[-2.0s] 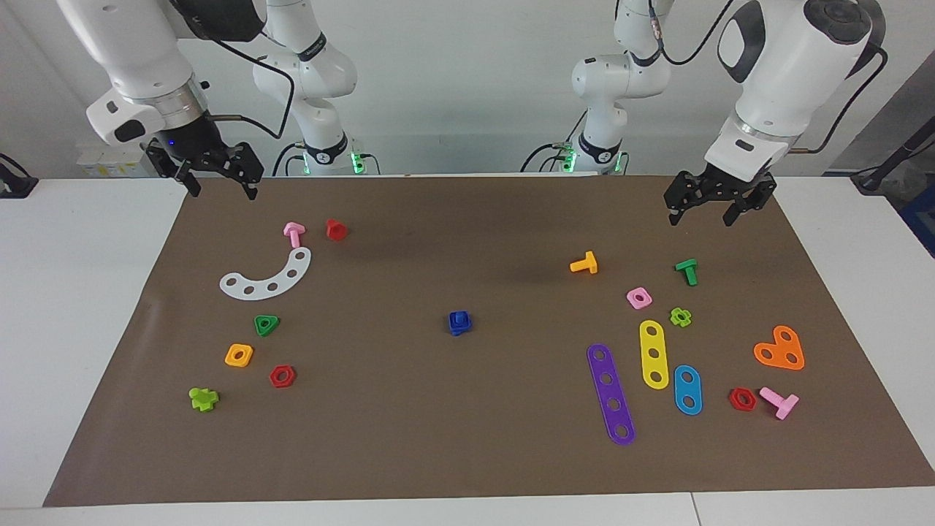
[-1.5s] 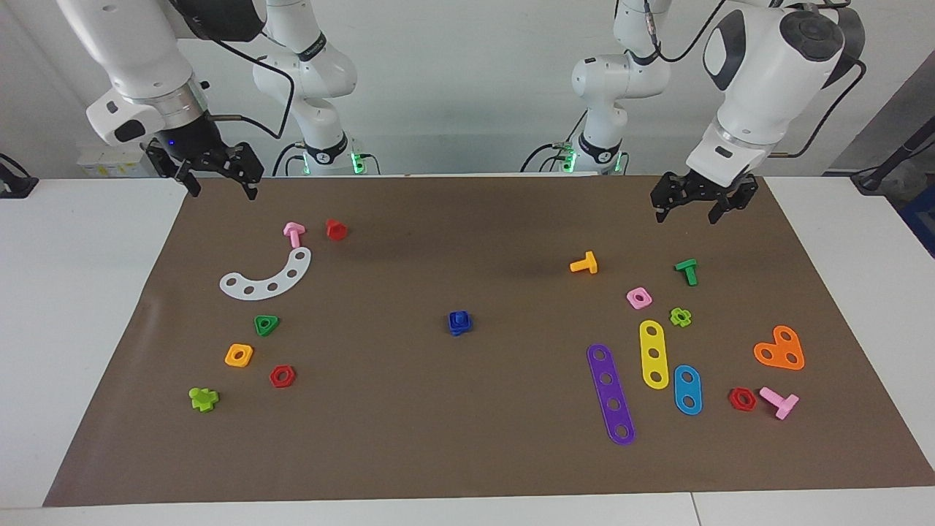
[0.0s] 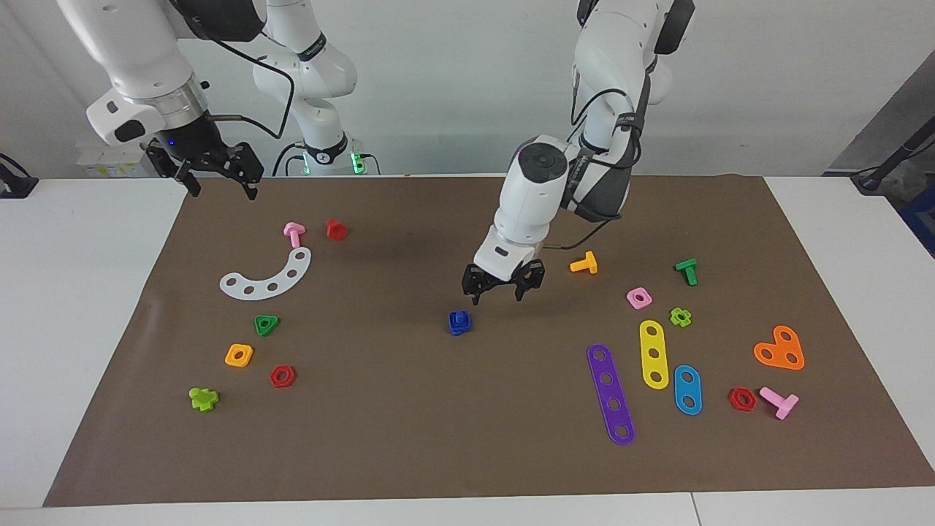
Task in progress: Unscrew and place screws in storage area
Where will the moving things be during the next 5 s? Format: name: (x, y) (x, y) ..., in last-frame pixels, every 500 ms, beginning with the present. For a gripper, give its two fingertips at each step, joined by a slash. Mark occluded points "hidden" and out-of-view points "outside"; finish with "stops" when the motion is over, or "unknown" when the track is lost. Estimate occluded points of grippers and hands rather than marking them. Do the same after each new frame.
robot's left gripper: (476, 303)/(516, 299) (461, 320)/(499, 316) (452, 327)/(488, 322) (450, 328)/(484, 323) (449, 328)/(482, 323) stops

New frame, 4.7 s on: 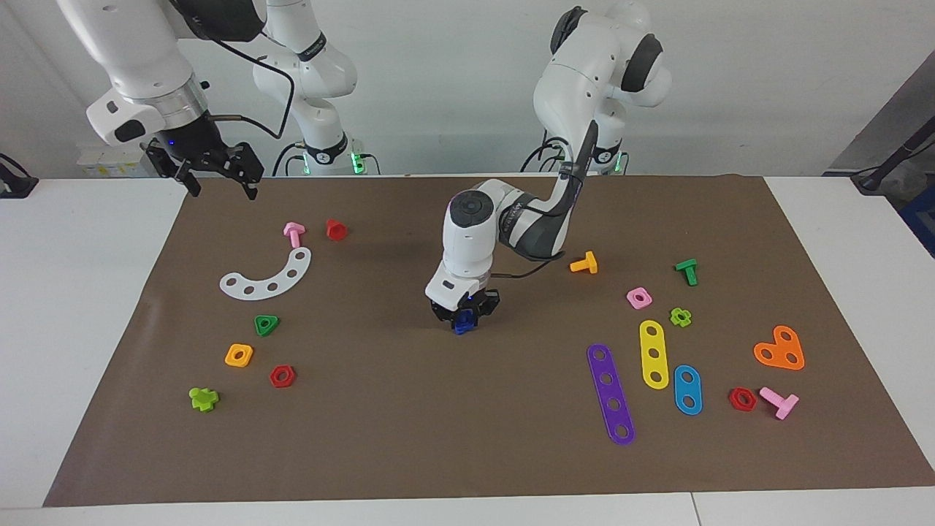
blue square nut: (465, 317) (465, 316) (469, 315) (501, 327) (567, 333) (589, 319) stops
robot's left gripper: (454, 327)/(473, 324) (455, 325)/(474, 322) (458, 322)/(478, 319) (492, 331)/(512, 325) (561, 336)/(582, 333) (589, 319)/(610, 319) (585, 313)/(609, 314) (603, 309)/(644, 309) (659, 269)/(703, 265) (681, 227)/(728, 222) (679, 213)/(726, 208)
robot's right gripper: (197, 191)/(250, 195) (197, 191)/(250, 195) (197, 191)/(250, 195) (197, 191)/(250, 194) (237, 201)/(290, 204) (337, 239)/(386, 242) (430, 290)/(474, 292) (445, 321)/(485, 322) (449, 325)/(473, 326) stops

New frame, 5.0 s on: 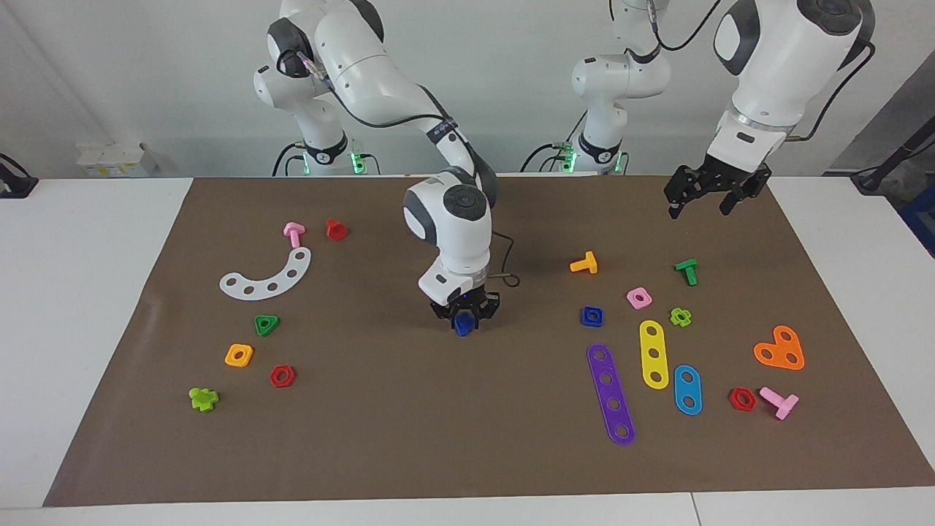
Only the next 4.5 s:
blue triangular-head screw: (465, 323) (464, 323) (463, 323) (452, 326) (345, 317) (308, 321) (298, 323) stops
robot's right gripper: (454, 326)/(475, 326) (453, 325)/(473, 325) (459, 326)/(468, 326) (448, 327)/(457, 327) (323, 316)/(333, 317) (296, 322)/(305, 322) (291, 322)/(299, 322) (265, 315)/(303, 316) (209, 247)/(260, 253) (177, 179)/(230, 188)

